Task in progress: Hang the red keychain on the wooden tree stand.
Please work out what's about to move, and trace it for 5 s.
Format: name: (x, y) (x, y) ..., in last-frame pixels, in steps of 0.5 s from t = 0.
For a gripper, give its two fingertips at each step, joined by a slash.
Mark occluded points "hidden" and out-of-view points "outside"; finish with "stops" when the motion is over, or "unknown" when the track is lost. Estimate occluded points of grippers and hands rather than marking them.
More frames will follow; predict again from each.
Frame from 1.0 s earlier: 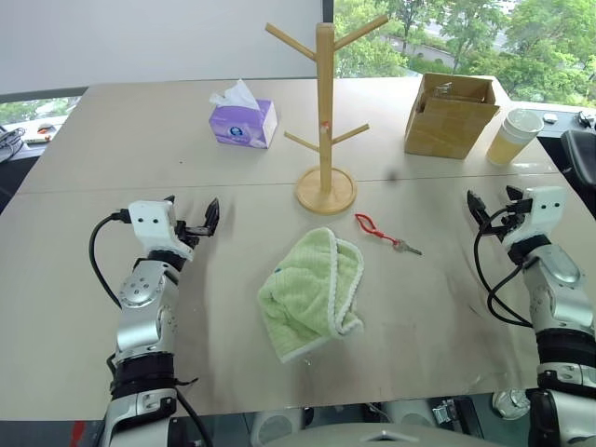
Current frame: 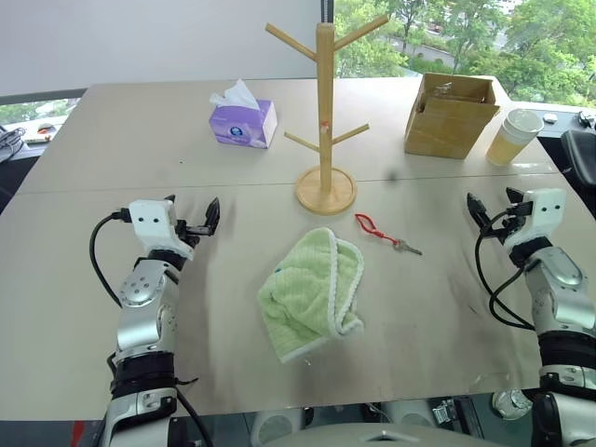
green towel: (313, 291) (313, 291) (313, 291) (313, 291) (316, 291) (322, 292) (223, 188) (149, 155) (140, 177) stops
left gripper: (174, 195)/(218, 197) (184, 186)/(226, 192) (243, 196)/(276, 214) (282, 257)/(303, 281) (286, 272)/(305, 302) (294, 275)/(303, 281) (197, 177)/(202, 176) (127, 140)/(139, 136) (124, 147)/(161, 141) (232, 162)/(264, 181) (292, 245)/(314, 290)
right gripper: (468, 193)/(507, 187) (437, 316)/(442, 268) (450, 318)/(453, 266) (445, 313)/(449, 264) (441, 307)/(446, 258) (441, 307)/(446, 258) (443, 305)/(448, 256) (440, 302)/(446, 253) (437, 295)/(446, 247) (436, 264)/(452, 220) (426, 239)/(446, 208)

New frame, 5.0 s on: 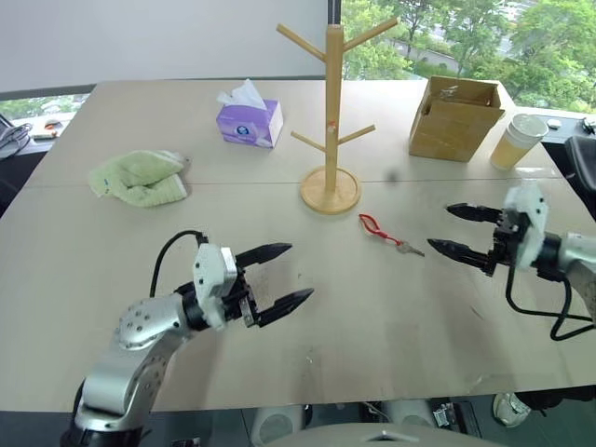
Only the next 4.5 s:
red keychain with key: (388, 237) (388, 237) (388, 237) (388, 237) (387, 237) (375, 203) (358, 139) (342, 142) (334, 153) (331, 149)
left gripper: (292, 245)/(314, 290) (289, 261)/(313, 306) (291, 274)/(316, 318) (292, 276)/(317, 319) (293, 276)/(317, 318) (272, 210)/(301, 245) (284, 163)/(315, 195) (286, 156)/(317, 187) (278, 155)/(310, 186) (268, 147)/(303, 179)
right gripper: (426, 239)/(446, 208) (381, 239)/(406, 211) (374, 239)/(400, 213) (373, 241)/(390, 222) (375, 238)/(384, 229) (371, 204)/(377, 198) (359, 138)/(364, 131) (342, 142)/(347, 134) (335, 152)/(341, 142) (332, 143)/(344, 127)

